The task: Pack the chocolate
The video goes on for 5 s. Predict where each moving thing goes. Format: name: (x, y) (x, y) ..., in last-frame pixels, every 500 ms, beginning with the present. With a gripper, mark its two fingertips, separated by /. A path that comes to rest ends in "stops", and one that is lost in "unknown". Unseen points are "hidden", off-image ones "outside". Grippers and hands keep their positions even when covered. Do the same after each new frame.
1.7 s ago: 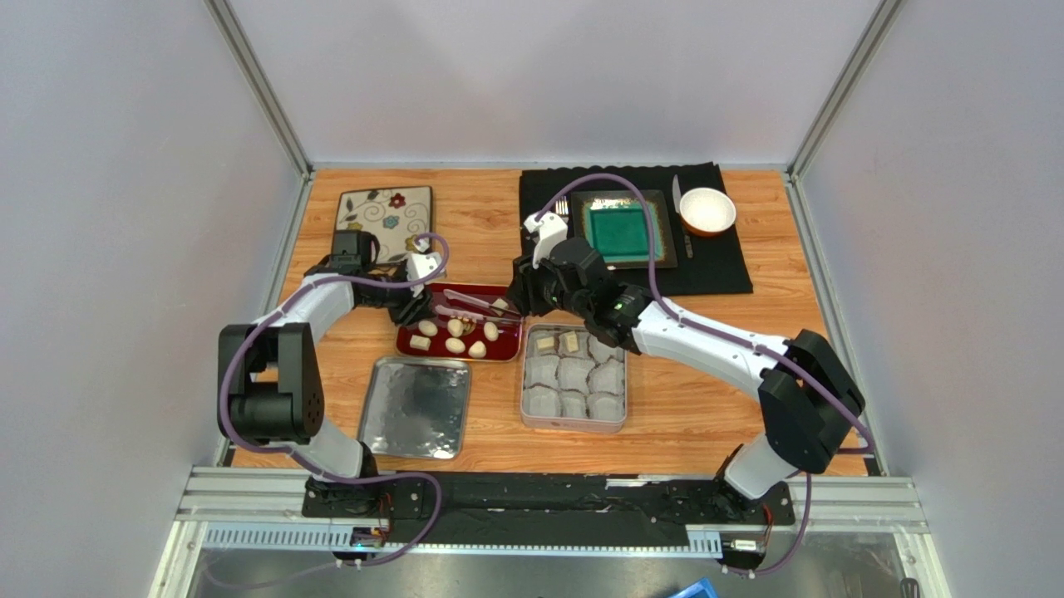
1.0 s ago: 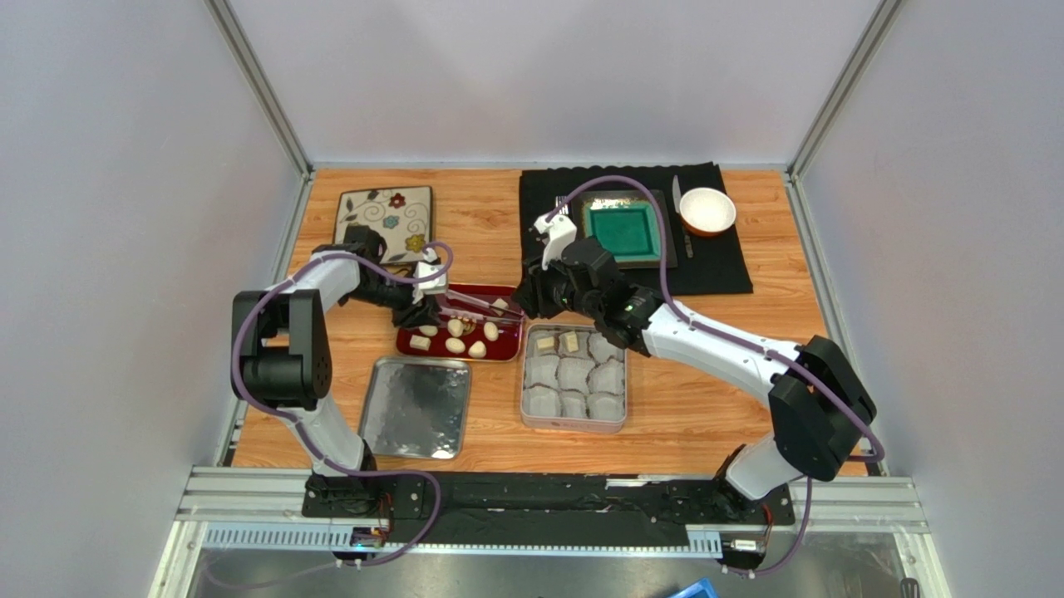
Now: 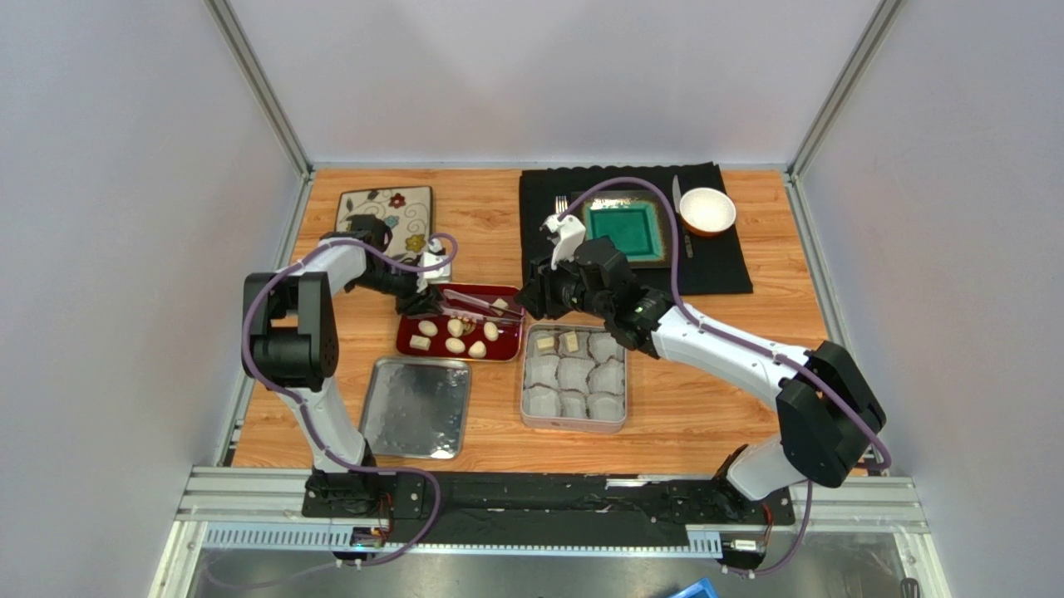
pink-tipped metal tongs: (479, 307) (479, 307) (479, 303) (485, 292) (498, 269) (511, 297) (518, 308) stops
robot's left gripper: (445, 300)/(445, 311) (444, 308)/(444, 317) (449, 313)/(449, 313) (448, 307)/(448, 307) (463, 301)/(463, 301) (473, 334)/(473, 334) (479, 344)/(479, 344) (483, 349)/(483, 349) stops
robot's right gripper: (516, 298)/(526, 293) (517, 295)/(527, 290) (520, 299)/(528, 295) (523, 303)/(545, 289) (537, 312)/(564, 275) (538, 321)/(557, 285) (546, 325)/(547, 291) (533, 319)/(531, 289) (525, 328)/(523, 305) (522, 323)/(520, 308) (520, 319)/(519, 311)

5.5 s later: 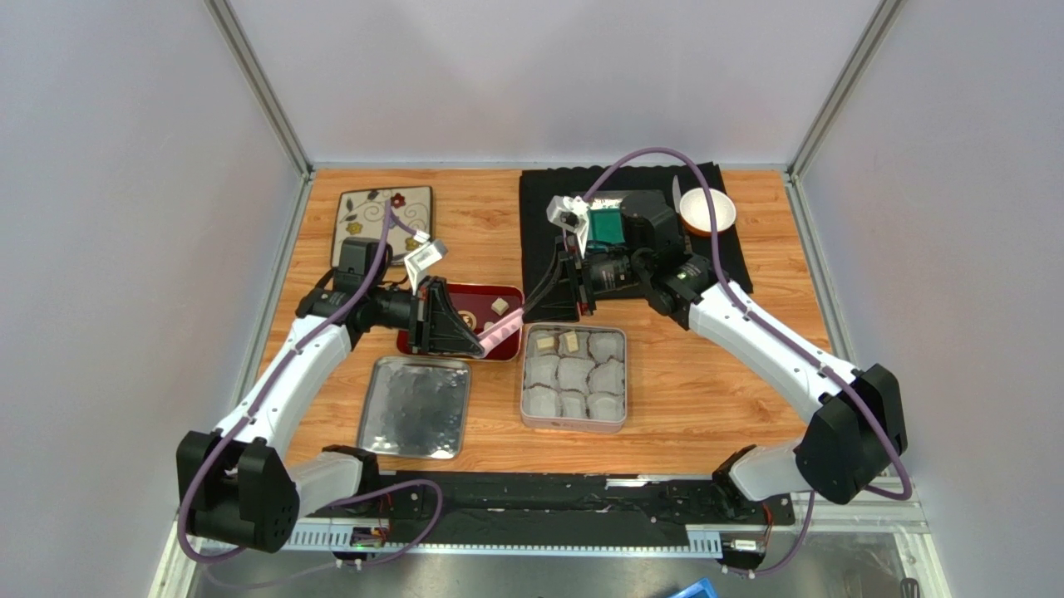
pink-tipped metal tongs: (520, 314) (519, 307) (533, 284) (515, 287) stops
robot's left gripper: (486, 350)/(486, 350) (476, 323)/(472, 336) (424, 310)/(441, 318) (389, 325)/(410, 329) stops
robot's right gripper: (522, 319)/(521, 313) (523, 310)/(524, 305) (530, 287)/(534, 284) (504, 291)/(509, 288) (511, 283)/(516, 281) (505, 288)/(511, 285) (503, 290)/(509, 288) stops

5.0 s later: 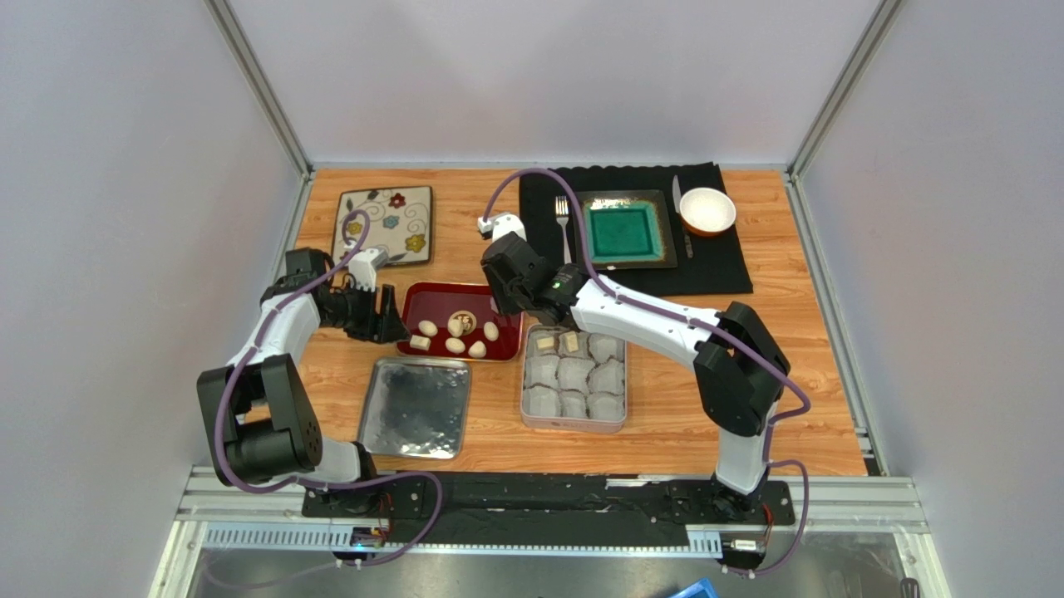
pink-tipped metal tongs: (509, 292) (509, 292) (509, 292) (509, 294) (508, 291) (511, 285) (544, 272) (615, 315) (625, 330) stops
square white chocolate: (500, 306) (500, 306) (499, 307) (497, 309) (494, 307) (495, 302) (523, 285) (593, 325) (606, 343) stops
robot's right gripper: (500, 297)/(511, 292) (502, 296)/(514, 291) (501, 298)/(513, 293) (501, 298)/(513, 293) (500, 300)/(511, 295) (500, 297)/(508, 293) (538, 280)/(547, 276) (611, 327)/(620, 324) (619, 341)/(629, 339) stops

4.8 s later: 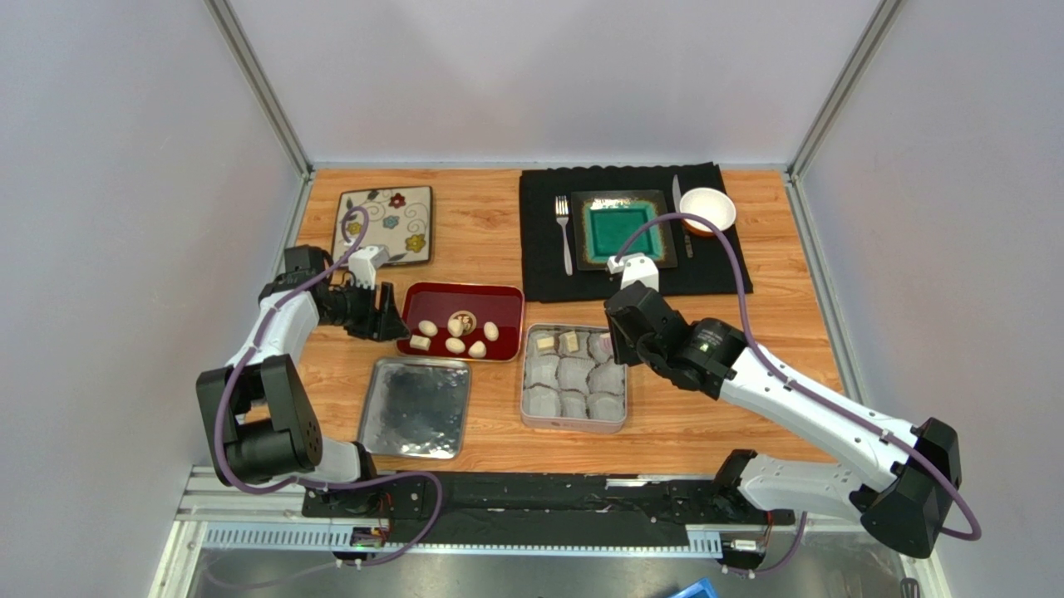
pink-tipped metal tongs: (622, 332) (622, 332) (588, 308) (518, 300) (485, 298) (457, 305) (448, 310) stops
robot's right gripper: (616, 341)/(627, 338) (615, 342)/(626, 338) (577, 313)/(588, 309) (500, 304)/(511, 298) (477, 302)/(487, 296) (450, 312)/(459, 306) (442, 321)/(451, 313) (437, 313)/(445, 304) stops

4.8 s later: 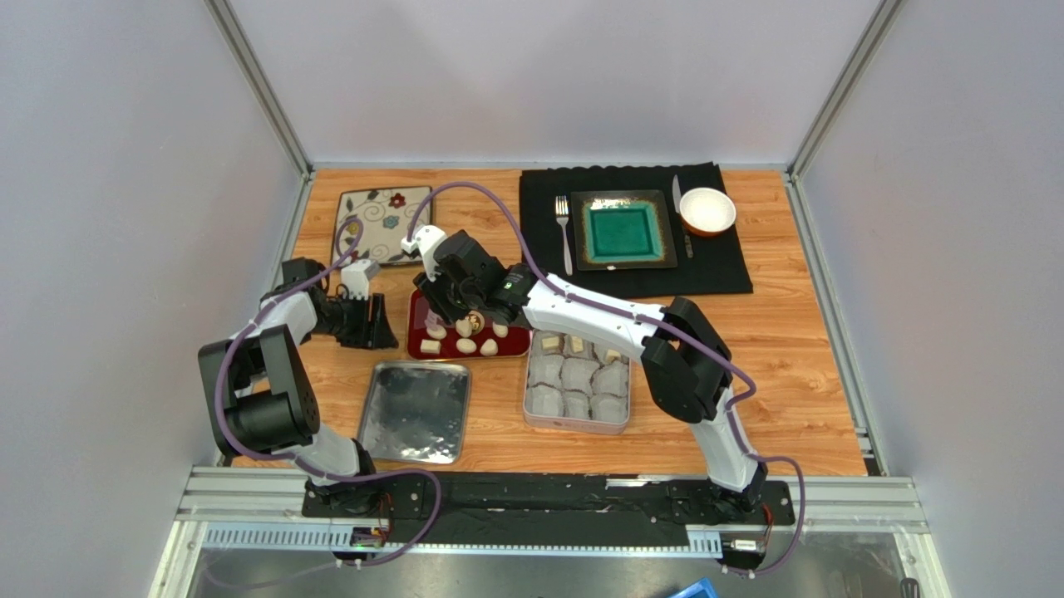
pink-tipped metal tongs: (444, 302) (442, 306) (441, 309) (443, 307) (493, 302) (547, 313) (565, 336) (567, 348) (565, 347) (549, 328) (503, 310)
oval white chocolate: (436, 331) (435, 331) (434, 332) (434, 330) (479, 319) (529, 326) (547, 352) (548, 368) (544, 373) stops
robot's right gripper: (434, 308)/(443, 299) (432, 316)/(440, 307) (435, 320)/(443, 310) (437, 316)/(444, 309) (479, 291)/(486, 285) (549, 325)/(556, 320) (557, 345)/(565, 340) (560, 355)/(569, 350) (557, 355)/(569, 348) (538, 331)/(547, 325) (481, 312)/(492, 304)

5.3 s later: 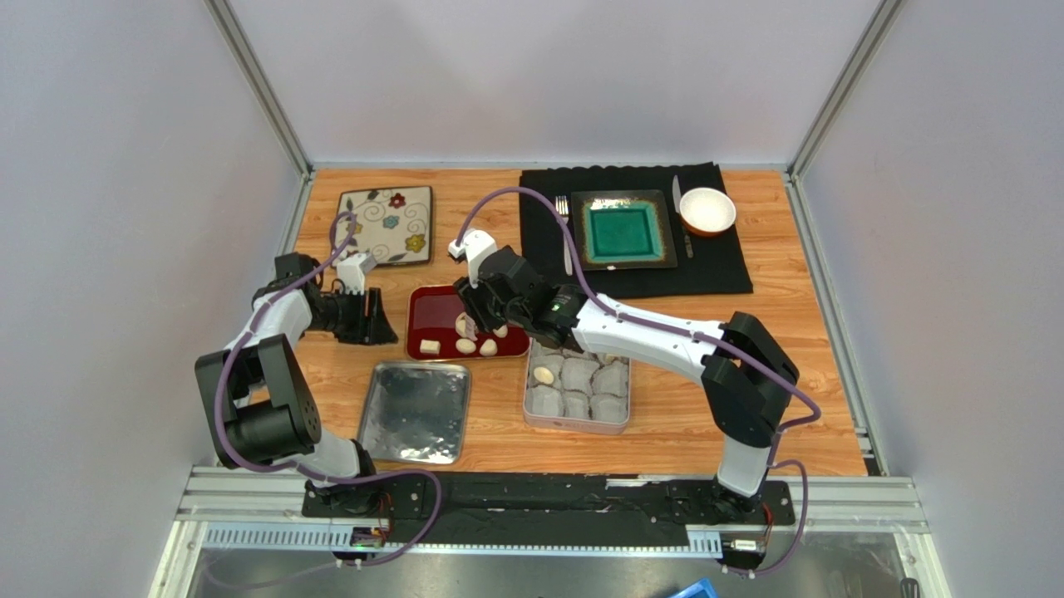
pink-tipped metal tongs: (477, 307) (469, 301) (485, 261) (498, 253) (505, 250) (495, 250) (475, 248) (451, 263) (434, 275) (412, 271) (409, 271)
robot's left gripper: (382, 337)/(397, 338) (382, 336)/(397, 338) (383, 334)/(398, 336) (382, 332)/(397, 334) (382, 332)/(397, 334) (383, 332)/(397, 334) (400, 286)/(413, 290) (431, 299)/(435, 317) (436, 307)/(439, 325) (437, 312)/(438, 321) (440, 319)/(440, 320)
robot's right gripper: (468, 311)/(479, 301) (454, 300)/(465, 291) (481, 263)/(489, 260) (509, 253)/(519, 251) (509, 264)/(519, 261) (515, 267)/(515, 267) (498, 267)/(498, 267) (461, 281)/(461, 281) (442, 297)/(442, 297) (421, 295)/(421, 295) (449, 312)/(459, 303)

